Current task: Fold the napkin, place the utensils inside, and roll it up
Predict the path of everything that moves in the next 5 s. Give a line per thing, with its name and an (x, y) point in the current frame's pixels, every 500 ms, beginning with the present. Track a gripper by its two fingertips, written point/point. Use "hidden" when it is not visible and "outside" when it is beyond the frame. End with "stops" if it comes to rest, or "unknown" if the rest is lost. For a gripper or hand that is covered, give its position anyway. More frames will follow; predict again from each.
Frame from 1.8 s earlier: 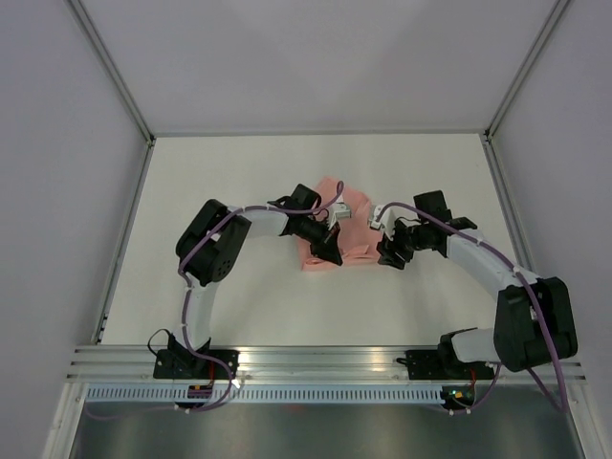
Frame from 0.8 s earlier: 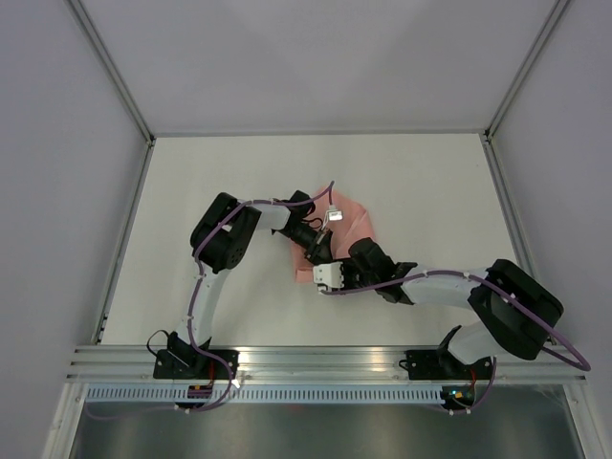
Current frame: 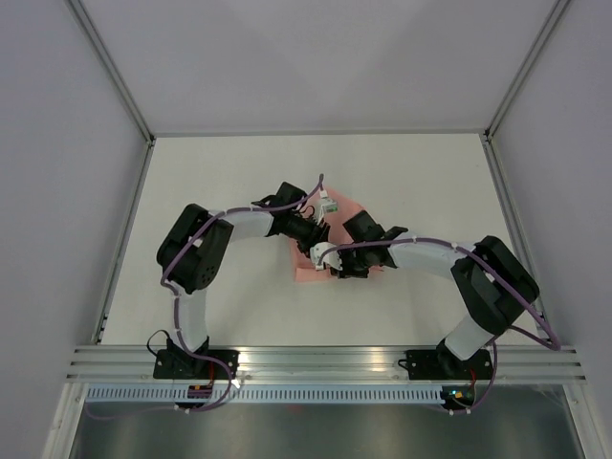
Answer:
pink napkin: (333, 240) (334, 240) (346, 245) (349, 248) stops
robot's left gripper: (329, 257)/(333, 263) (300, 228)/(311, 236) (317, 247)/(329, 262) (344, 268)/(350, 286) (352, 275)/(356, 288) (358, 283)/(358, 285) (359, 282)/(359, 283) (355, 281)/(355, 282) (354, 283)/(354, 283) (353, 285)/(353, 285) (349, 276)/(351, 281)
robot's right gripper: (343, 276)/(343, 273) (344, 274)/(343, 272) (349, 281)/(349, 280) (354, 285)/(354, 284) (355, 285)/(355, 284) (358, 284)/(359, 283) (360, 271)/(361, 264) (379, 252)/(385, 239) (366, 289)/(368, 268) (356, 288)/(356, 273) (354, 285)/(354, 280)

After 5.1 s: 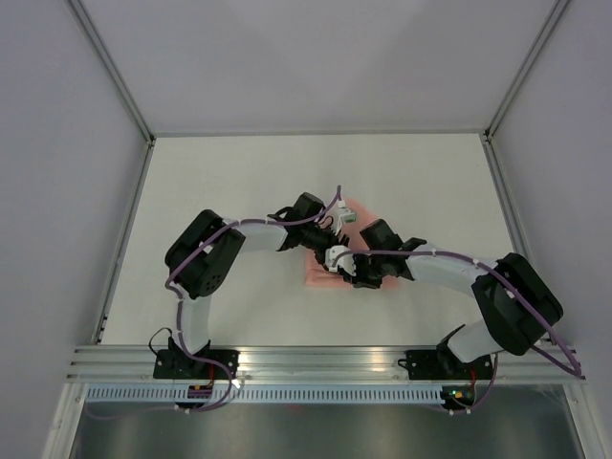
robot's left gripper: (346, 266)/(352, 275) (313, 238)/(326, 248) (327, 254)/(339, 271) (346, 271)/(354, 293) (352, 271)/(358, 289) (357, 281)/(358, 286) stops
robot's right gripper: (355, 285)/(355, 280) (359, 283)/(358, 280) (359, 285)/(359, 284) (360, 285)/(360, 284) (360, 285)/(360, 285) (361, 285)/(361, 285) (362, 280)/(364, 273) (372, 253)/(378, 242) (381, 270)/(389, 253) (367, 288)/(370, 267) (363, 286)/(364, 279)

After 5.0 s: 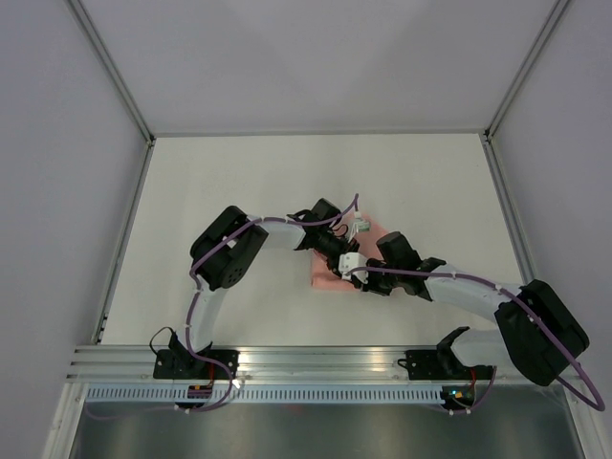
pink napkin: (357, 256) (357, 256) (361, 257) (369, 266) (369, 267) (370, 267) (370, 264) (369, 262) (366, 258) stops
robot's left gripper: (358, 283)/(359, 285) (347, 268)/(353, 274) (320, 241)/(331, 249) (339, 266)/(348, 283) (359, 280)/(363, 298) (370, 288)/(371, 292) (371, 287)/(372, 290) (369, 284)/(369, 286) (368, 278)/(369, 280) stops
robot's right gripper: (363, 286)/(364, 280) (362, 285)/(362, 280) (366, 283)/(365, 279) (371, 292)/(370, 290) (371, 292)/(370, 290) (371, 291)/(371, 290) (375, 290)/(375, 284) (389, 255)/(394, 243) (384, 281)/(388, 261) (372, 285)/(375, 267) (369, 280)/(370, 275)

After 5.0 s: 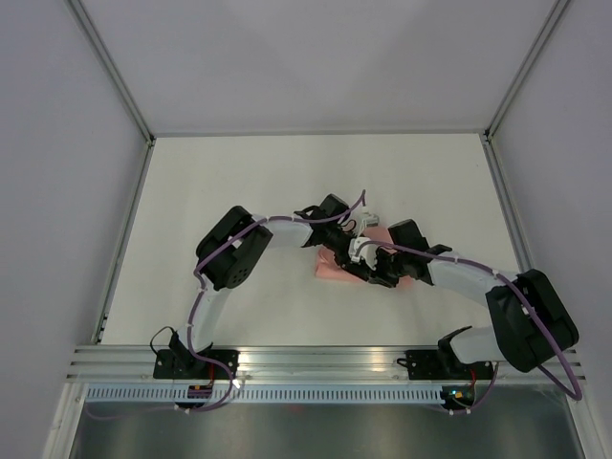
pink napkin: (364, 255) (361, 251) (361, 251) (361, 253) (361, 256) (361, 257) (362, 258) (362, 260) (359, 260) (359, 263) (358, 266)
robot's left gripper: (365, 277)/(368, 280) (350, 257)/(356, 261) (323, 236)/(332, 241) (342, 254)/(352, 270) (355, 263)/(361, 288) (363, 273)/(364, 280) (366, 276)/(367, 283) (368, 278)/(369, 284) (364, 275)/(365, 279) (363, 277)/(364, 280) (361, 282)/(362, 284)
robot's right gripper: (369, 280)/(370, 275) (366, 276)/(367, 272) (366, 274)/(366, 271) (366, 275)/(366, 273) (365, 279)/(365, 277) (365, 280)/(366, 278) (368, 281)/(368, 277) (371, 253)/(375, 243) (388, 247)/(396, 235) (375, 293)/(378, 272) (364, 288)/(366, 271)

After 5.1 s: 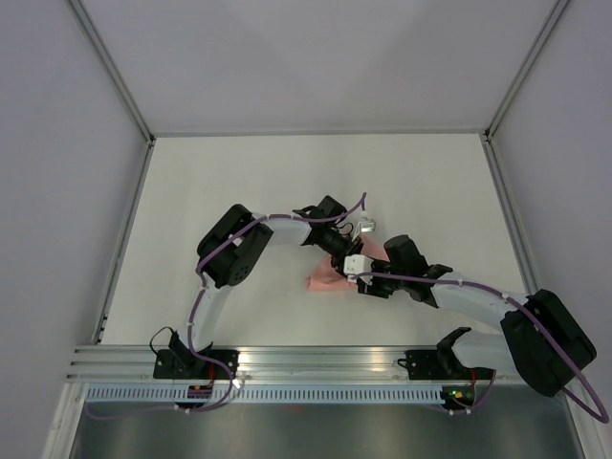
pink napkin: (358, 267) (358, 265) (358, 262) (357, 261) (356, 265) (360, 267) (366, 267) (371, 267) (372, 267) (370, 269) (367, 276)
robot's left gripper: (361, 282)/(362, 284) (357, 272)/(361, 278) (322, 242)/(332, 249) (332, 250)/(343, 264) (346, 264)/(353, 285) (358, 277)/(360, 282) (366, 280)/(367, 284) (371, 279)/(372, 282) (371, 276)/(372, 278) (369, 278)/(370, 279) (367, 284)/(367, 284)
robot's right gripper: (364, 287)/(366, 272) (364, 283)/(364, 278) (366, 279)/(366, 275) (362, 276)/(362, 273) (361, 281)/(362, 280) (364, 283)/(365, 281) (369, 284)/(371, 277) (374, 246)/(382, 236) (397, 248)/(407, 233) (385, 291)/(391, 268) (372, 292)/(375, 271)

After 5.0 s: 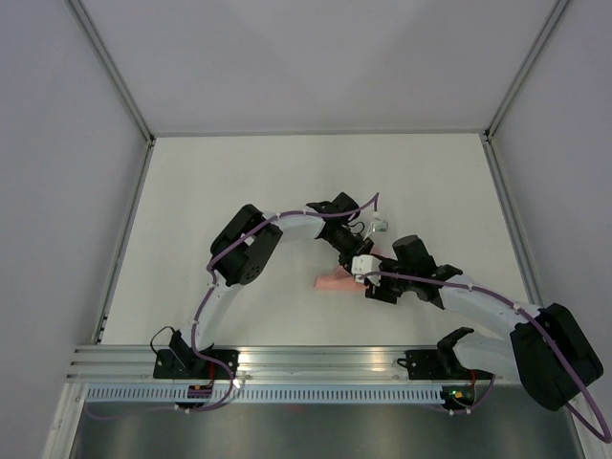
robot's left gripper: (367, 284)/(367, 285) (364, 282)/(367, 285) (346, 251)/(353, 255) (313, 234)/(324, 240) (334, 258)/(346, 275) (356, 274)/(361, 293) (362, 279)/(363, 282) (365, 279)/(366, 283) (366, 278)/(366, 282) (368, 273)/(369, 275) (366, 274)/(367, 276)
robot's right gripper: (372, 293)/(374, 272) (369, 285)/(369, 278) (367, 284)/(367, 277) (367, 280)/(367, 275) (365, 281)/(365, 278) (365, 283)/(365, 280) (365, 283)/(365, 280) (368, 282)/(370, 274) (377, 252)/(383, 242) (404, 248)/(414, 233) (380, 283)/(384, 259)

